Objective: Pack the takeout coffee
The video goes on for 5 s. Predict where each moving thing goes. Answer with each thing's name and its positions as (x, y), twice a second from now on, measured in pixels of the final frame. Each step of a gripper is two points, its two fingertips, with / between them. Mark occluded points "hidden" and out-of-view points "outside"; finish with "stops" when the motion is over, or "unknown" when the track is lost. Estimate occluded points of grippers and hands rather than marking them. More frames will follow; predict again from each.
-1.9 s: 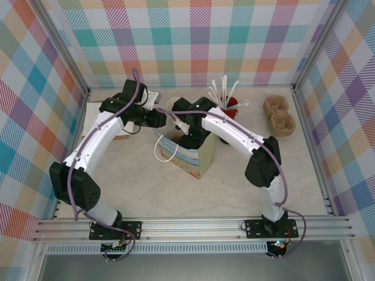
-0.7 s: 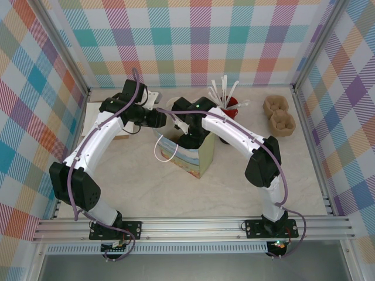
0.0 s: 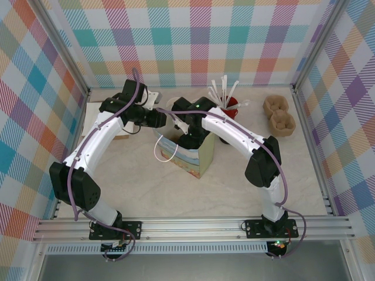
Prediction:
robot's right gripper: (187, 153)/(201, 142) (187, 153)/(201, 142) (187, 154)/(201, 143) (187, 156)/(201, 145) (187, 157)/(201, 146) (187, 157)/(201, 146) (187, 157)/(201, 146) (188, 159)/(201, 148) stops

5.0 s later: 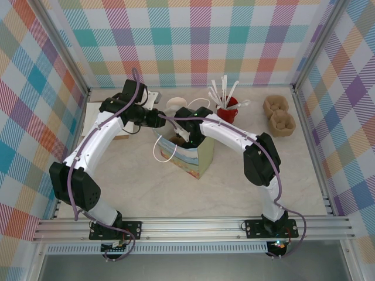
white wrapped straw: (219, 102) (219, 102) (219, 102) hidden hidden (219, 102) (219, 102) hidden (225, 102) (213, 107) (199, 113)
robot's left gripper: (158, 121)/(164, 121) (158, 121)/(164, 121) (158, 121)/(164, 121) (157, 120)/(164, 121) (156, 117)/(166, 118) (149, 110)/(160, 111) (139, 113)/(152, 114) (137, 112)/(150, 113) (136, 112)/(149, 113) (127, 112)/(143, 112) (115, 112)/(132, 111)
robot's right gripper: (188, 160)/(201, 150) (185, 161)/(200, 149) (180, 150)/(196, 138) (180, 139)/(198, 127) (189, 119)/(209, 108) (216, 109)/(234, 102) (214, 109)/(227, 104) (219, 105)/(223, 103) (228, 96)/(230, 95) (240, 87)/(243, 86) (221, 99)/(223, 98)

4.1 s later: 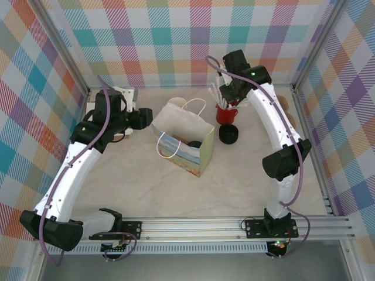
white wrapped straw: (225, 102) (210, 109) (196, 115) (187, 118) hidden hidden hidden hidden hidden hidden hidden
robot's left gripper: (135, 112)/(149, 113) (122, 112)/(139, 112) (115, 112)/(132, 111) (115, 112)/(132, 111) (114, 113)/(132, 111) (113, 113)/(131, 111) (109, 116)/(125, 111) (120, 123)/(132, 121) (123, 130)/(134, 131) (126, 132)/(133, 132) (126, 131)/(130, 132)
robot's right gripper: (230, 94)/(232, 93) (240, 87)/(243, 86) (214, 103)/(216, 102) (188, 117)/(190, 116) (176, 127)/(180, 124) (182, 116)/(192, 108) (203, 121)/(221, 109) (208, 121)/(227, 108) stops

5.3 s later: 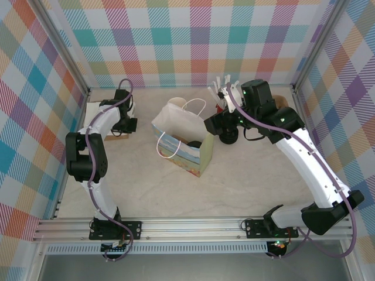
white paper napkin: (110, 118) (122, 112) (133, 108) (135, 107) (138, 107) (138, 105) (149, 96) (172, 92) (186, 115) (186, 125) (184, 128)
robot's left gripper: (128, 131)/(128, 131) (126, 119)/(126, 119) (127, 90)/(127, 90) (137, 80)/(137, 80) (142, 83)/(142, 83) (141, 84)/(141, 84) (124, 80)/(136, 85) (106, 91)/(124, 94) stops
robot's right gripper: (206, 121)/(225, 109) (206, 120)/(224, 107) (185, 110)/(195, 89) (152, 111)/(157, 85) (143, 95)/(147, 68) (146, 96)/(146, 92) (157, 84)/(157, 83) (183, 82)/(183, 81) (187, 106)/(187, 106) (181, 117)/(181, 117) (176, 130)/(176, 129)

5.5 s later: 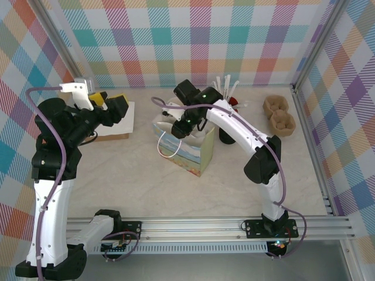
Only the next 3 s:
robot's left gripper: (107, 93)/(125, 95) (112, 101)/(130, 102) (106, 124)/(125, 120) (105, 143)/(125, 135) (105, 143)/(126, 136) (110, 144)/(130, 139) (115, 141)/(134, 139)
robot's right gripper: (175, 135)/(178, 131) (180, 123)/(191, 108) (214, 114)/(235, 101) (243, 129)/(267, 126) (253, 145)/(275, 146) (250, 141)/(271, 142) (247, 135)/(267, 134)

